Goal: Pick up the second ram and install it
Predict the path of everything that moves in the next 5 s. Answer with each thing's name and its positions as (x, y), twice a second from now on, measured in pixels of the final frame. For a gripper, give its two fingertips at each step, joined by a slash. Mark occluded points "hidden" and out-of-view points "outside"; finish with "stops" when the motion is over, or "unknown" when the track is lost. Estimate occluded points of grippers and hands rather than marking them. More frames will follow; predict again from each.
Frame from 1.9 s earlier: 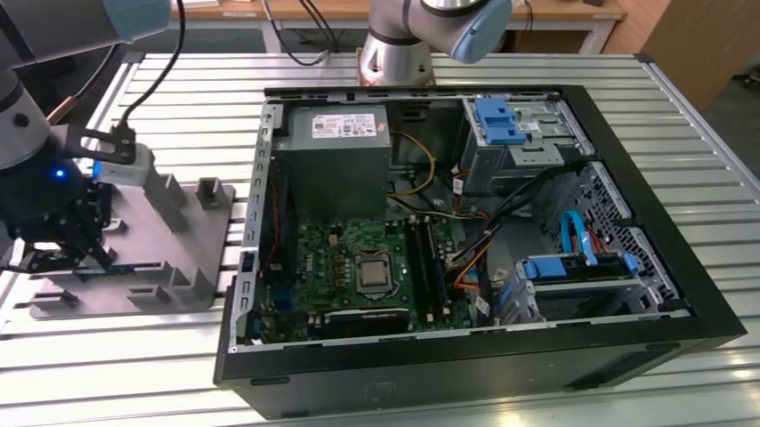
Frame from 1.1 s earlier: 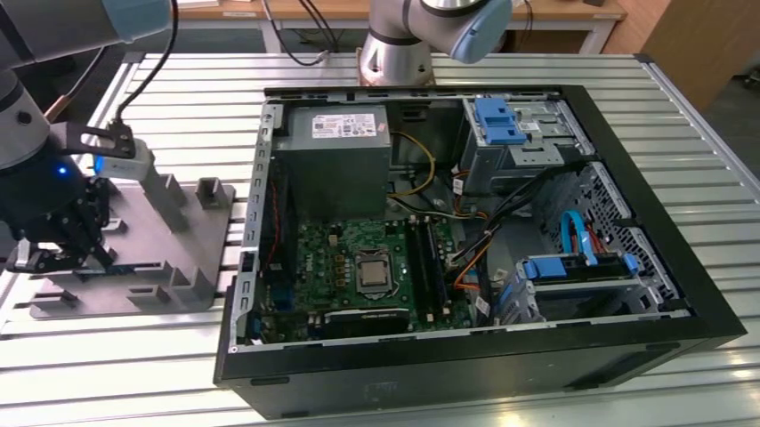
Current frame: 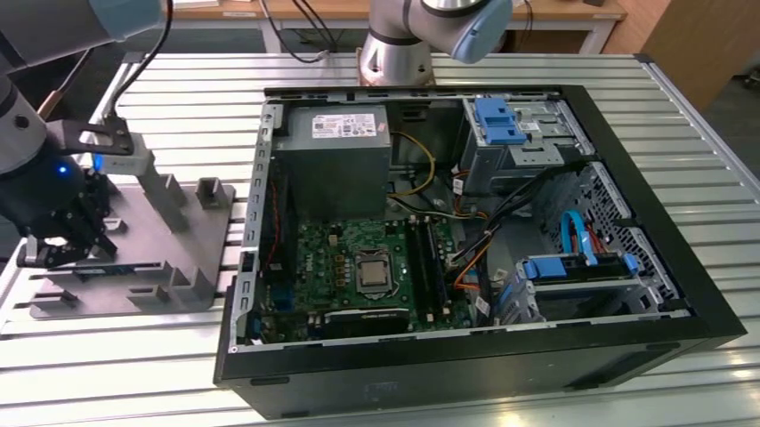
gripper: (111, 265)/(111, 265) (110, 266)/(110, 266) (110, 266)/(110, 266) (112, 261)/(108, 271) (114, 256)/(106, 276) (112, 257)/(103, 277) (110, 259)/(101, 279) (109, 260)/(101, 280) (108, 262)/(100, 281) stops

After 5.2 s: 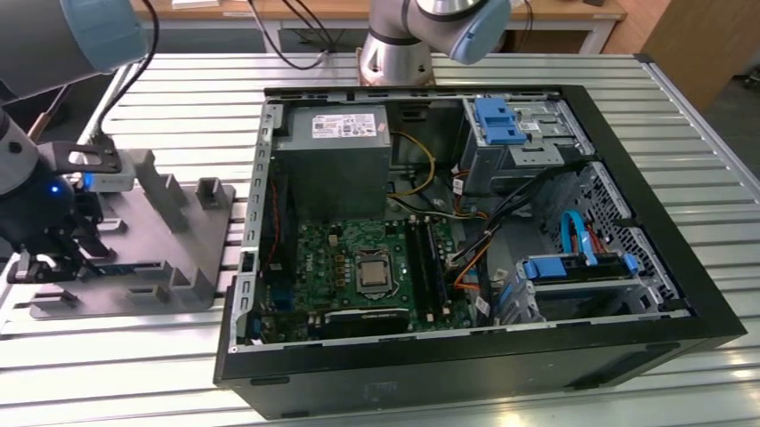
gripper: (107, 267)/(99, 287) (114, 271)/(106, 290) (120, 273)/(112, 292) (120, 274)/(113, 293) (119, 277)/(114, 290) (117, 282)/(116, 285) (117, 282)/(116, 285) (117, 282)/(116, 285) (117, 282)/(116, 285) (115, 280)/(113, 282) (109, 275)/(108, 278)

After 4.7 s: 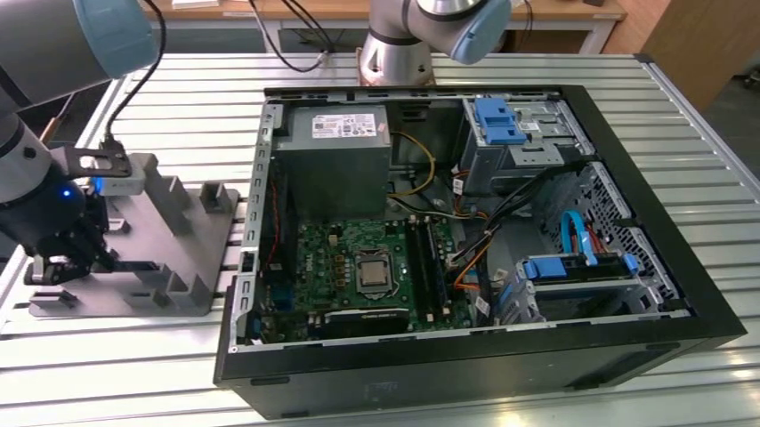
RAM stick: (99, 267) (96, 262) (92, 257) (89, 254) (85, 250) (82, 247) (78, 243) (76, 240) (74, 238) (72, 235) (68, 232)
gripper: (112, 278)/(111, 281) (106, 273)/(105, 276) (101, 268)/(100, 271) (97, 264)/(95, 267) (93, 262)/(92, 265) (90, 259)/(89, 262) (87, 256)/(85, 259) (84, 253)/(82, 256) (82, 251)/(80, 254) (79, 249)/(78, 252) (76, 246)/(74, 249)

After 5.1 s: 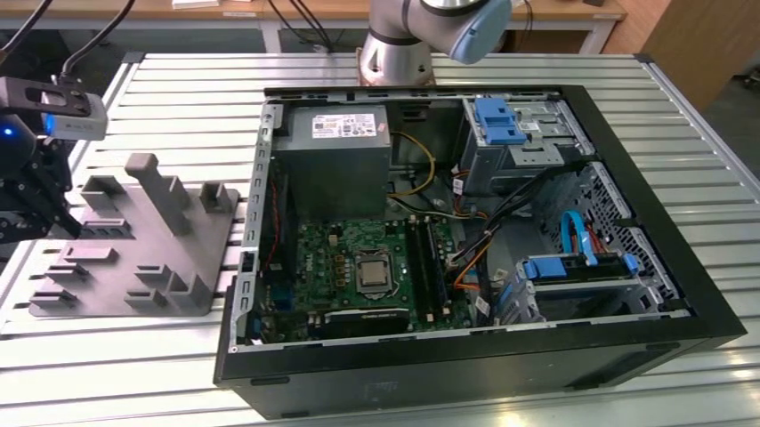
RAM stick: (68, 231) (65, 229) (64, 227) (63, 226) (62, 225) (59, 222) (56, 220) (52, 216) (48, 212) (45, 208) (42, 206)
gripper: (75, 246)/(74, 249) (72, 243)/(71, 246) (71, 242)/(69, 245) (70, 241)/(68, 244) (69, 240)/(67, 243) (66, 238)/(65, 241) (63, 235)/(61, 238) (58, 231)/(56, 234) (53, 227)/(51, 230) (49, 223)/(47, 227) (47, 221)/(45, 224)

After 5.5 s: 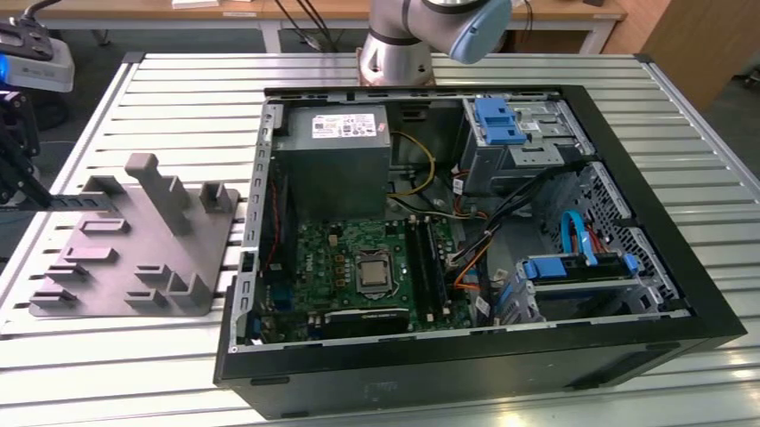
RAM stick: (39, 203) (36, 201) (33, 198) (28, 192) (19, 184) (15, 178) (12, 173) (9, 167) (5, 161) (20, 160) (39, 160)
gripper: (43, 218)/(41, 221) (40, 216)/(38, 219) (37, 214)/(36, 217) (33, 210)/(31, 213) (25, 203)/(23, 206) (14, 194)/(12, 197) (2, 184)/outside outside outside (8, 178)/(6, 181) (37, 176)/(34, 180)

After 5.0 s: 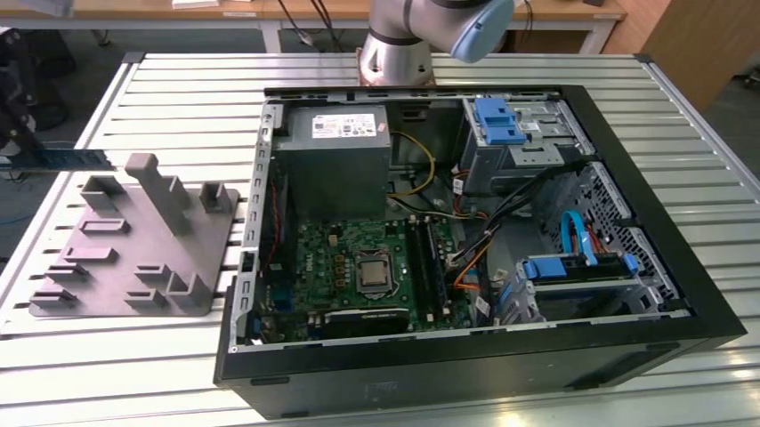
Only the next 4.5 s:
RAM stick: (39, 160) (65, 159) (92, 159) (117, 159) (140, 158) (160, 157) (182, 156) (207, 155) (227, 155) (240, 154)
gripper: (37, 176)/(34, 180) (65, 175)/(64, 178) (90, 174)/(88, 177) (113, 173)/(112, 176) (138, 171)/(137, 175) (161, 170)/(160, 173) (183, 168)/(182, 171) (207, 167)/(206, 170) (229, 166)/(228, 169) (248, 165)/(248, 168)

